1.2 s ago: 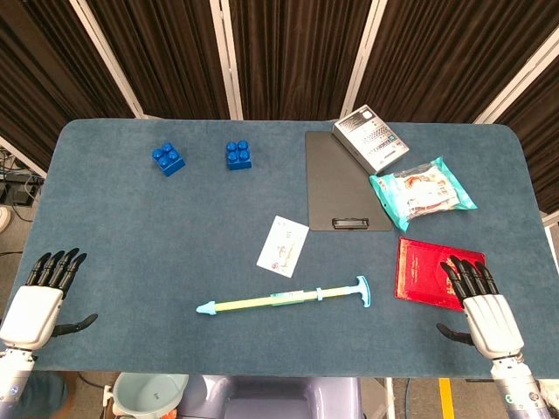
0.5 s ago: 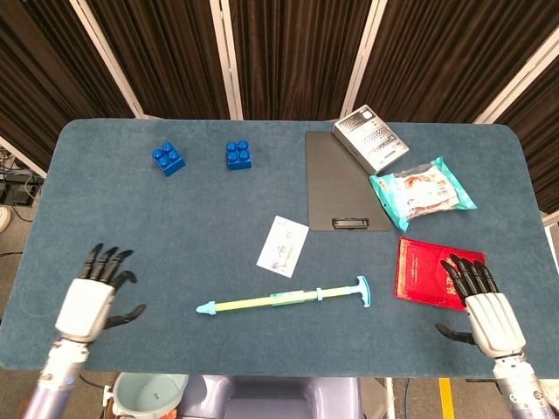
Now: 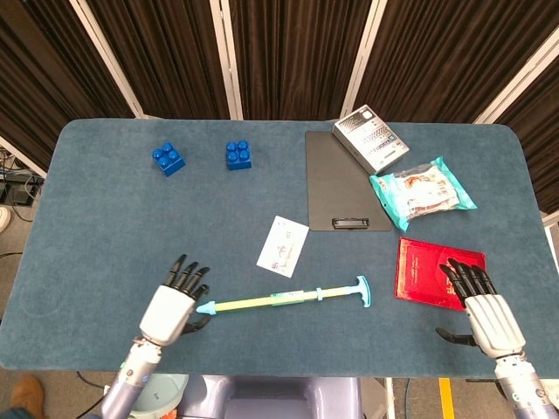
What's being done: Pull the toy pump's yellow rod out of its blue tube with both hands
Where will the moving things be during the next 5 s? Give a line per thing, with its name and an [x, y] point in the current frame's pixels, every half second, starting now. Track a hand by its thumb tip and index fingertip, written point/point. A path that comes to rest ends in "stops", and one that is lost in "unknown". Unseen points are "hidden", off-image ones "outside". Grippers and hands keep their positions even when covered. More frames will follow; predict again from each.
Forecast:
blue and yellow toy pump: [286, 299] [286, 298] [286, 297] [285, 290] [283, 278] [286, 279] [292, 284] [302, 299] [307, 301] stops
left robot hand: [210, 317]/[208, 291] [227, 316]/[229, 291] [225, 307]/[226, 285] [219, 299]/[220, 279] [221, 295]/[221, 277] [223, 297]/[223, 278] [227, 303]/[227, 283] [237, 314]/[238, 293] [241, 317]/[242, 296] stops
right robot hand: [436, 329]/[440, 264] [441, 329]/[447, 265] [443, 326]/[451, 261] [439, 322]/[449, 258] [435, 323]/[445, 259] [404, 321]/[407, 271] [360, 316]/[357, 284] [342, 313]/[339, 281] [348, 303]/[347, 277] [361, 294]/[360, 273] [365, 297]/[364, 278]

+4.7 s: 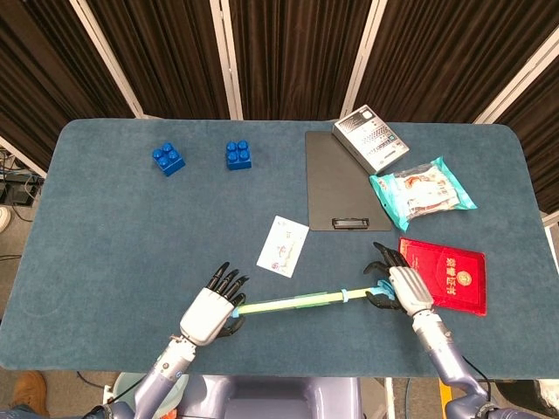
blue and yellow toy pump: [309, 299] [310, 299] [312, 302] [315, 298] [317, 295] [319, 291] [322, 286] [325, 281] [332, 281] [337, 280] [331, 273]
left robot hand: [244, 317]/[245, 296] [244, 315]/[245, 294] [245, 316]/[246, 296] [236, 316]/[236, 296] [224, 321]/[223, 301] [216, 326]/[216, 306] [208, 330]/[208, 310] [204, 333]/[204, 312] [209, 338]/[209, 317] [212, 337]/[212, 314] [206, 318]/[213, 284]
right robot hand: [366, 292]/[364, 272] [365, 300]/[363, 282] [368, 303]/[371, 287] [384, 295]/[391, 279] [398, 286]/[406, 268] [413, 272]/[420, 252] [429, 251]/[436, 233] [434, 231]/[448, 218] [444, 221]/[459, 207] [451, 223]/[465, 201] [454, 242]/[464, 191]

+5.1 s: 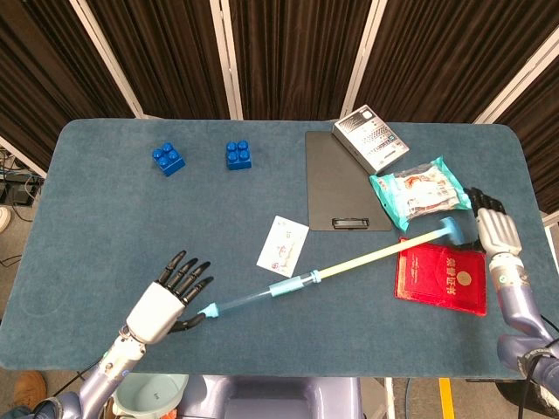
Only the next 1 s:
left robot hand: [204, 314]/[213, 278] [174, 294]/[176, 256] [139, 293]/[130, 244]
right robot hand: [455, 245]/[464, 189] [447, 270]/[456, 213] [455, 311]/[473, 246]

